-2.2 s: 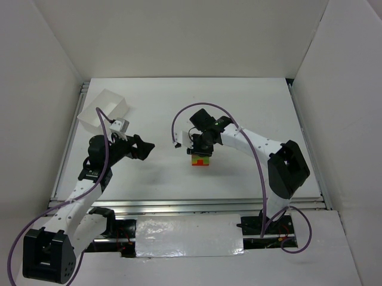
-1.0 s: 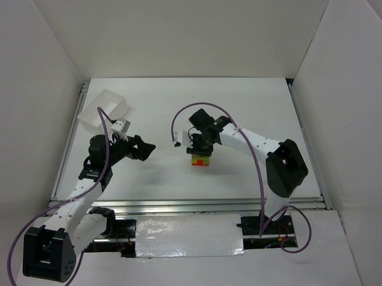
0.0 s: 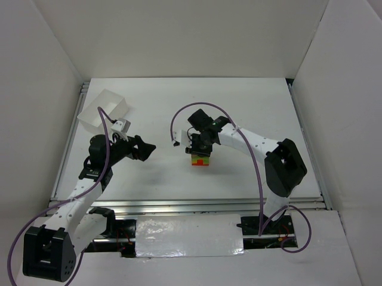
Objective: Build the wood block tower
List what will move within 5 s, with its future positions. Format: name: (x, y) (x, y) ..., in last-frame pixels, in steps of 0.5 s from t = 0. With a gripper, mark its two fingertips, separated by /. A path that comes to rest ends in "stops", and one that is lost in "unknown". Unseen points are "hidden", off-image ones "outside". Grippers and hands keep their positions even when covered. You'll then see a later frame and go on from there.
robot's left gripper: (141, 140)/(155, 145) (141, 140)/(155, 146) (141, 140)/(156, 146) (141, 139)/(155, 146) (141, 139)/(155, 146) (141, 139)/(155, 146) (142, 139)/(156, 145) (142, 139)/(156, 145) (137, 131)/(153, 134) (127, 132)/(144, 131) (126, 135)/(143, 133)
robot's right gripper: (200, 156)/(200, 151) (201, 156)/(201, 151) (201, 156)/(201, 151) (200, 156)/(201, 150) (200, 157)/(200, 150) (200, 157)/(200, 151) (200, 157)/(200, 150) (198, 157)/(200, 141) (182, 110)/(195, 93) (168, 108)/(185, 103) (172, 132)/(186, 128)

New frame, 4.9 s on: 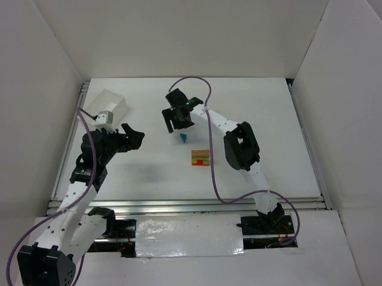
teal triangular block: (183, 138) (183, 138) (183, 140) (173, 143) (169, 154) (168, 156) (166, 157) (165, 156) hidden (166, 153) (170, 156)
robot's left gripper: (126, 134)/(143, 133) (127, 135)/(143, 133) (127, 137)/(144, 135) (139, 137)/(153, 138) (152, 146)/(161, 148) (157, 149)/(164, 151) (158, 149)/(164, 151) (161, 149)/(164, 150) (161, 147)/(164, 148) (163, 145)/(166, 148) (169, 150)/(169, 155)
robot's right gripper: (171, 131)/(185, 127) (176, 137)/(188, 134) (181, 137)/(184, 136) (171, 139)/(173, 137) (167, 152)/(168, 149) (163, 155)/(164, 152) (162, 155)/(163, 151) (161, 154)/(163, 149) (156, 160)/(165, 140) (176, 143)/(184, 124) (176, 158)/(178, 139)

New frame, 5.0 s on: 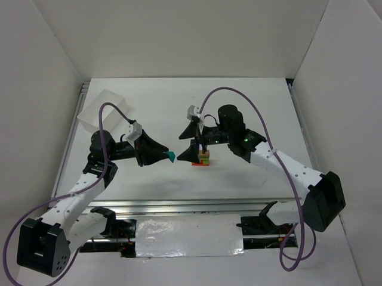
teal triangular block: (170, 156) (170, 156) (169, 156) (172, 143) (182, 117) hidden (200, 153) stops
robot's left gripper: (168, 149)/(169, 155) (168, 151)/(169, 157) (168, 151)/(168, 158) (166, 143)/(168, 164) (157, 142)/(165, 163) (154, 144)/(164, 161) (156, 146)/(166, 161) (156, 146)/(166, 161) (153, 143)/(164, 158) (137, 135)/(154, 143) (129, 135)/(147, 137)
robot's right gripper: (176, 157)/(178, 138) (170, 162)/(170, 149) (170, 162)/(170, 152) (169, 154)/(170, 149) (186, 117)/(189, 110) (198, 138)/(198, 132) (203, 154)/(202, 149) (204, 153)/(204, 148) (203, 152)/(204, 146) stops

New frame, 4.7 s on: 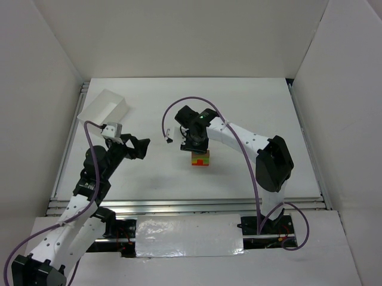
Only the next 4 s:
robot's left gripper: (131, 134)/(149, 138) (129, 135)/(147, 137) (129, 135)/(147, 137) (129, 135)/(147, 138) (129, 135)/(148, 138) (130, 135)/(148, 138) (130, 135)/(148, 138) (119, 134)/(137, 126) (113, 145)/(131, 136)
robot's right gripper: (201, 153)/(202, 147) (201, 152)/(202, 147) (203, 154)/(203, 149) (202, 155)/(203, 147) (202, 157)/(203, 147) (202, 157)/(203, 146) (197, 142)/(201, 121) (210, 99)/(230, 91) (247, 135)/(264, 144)

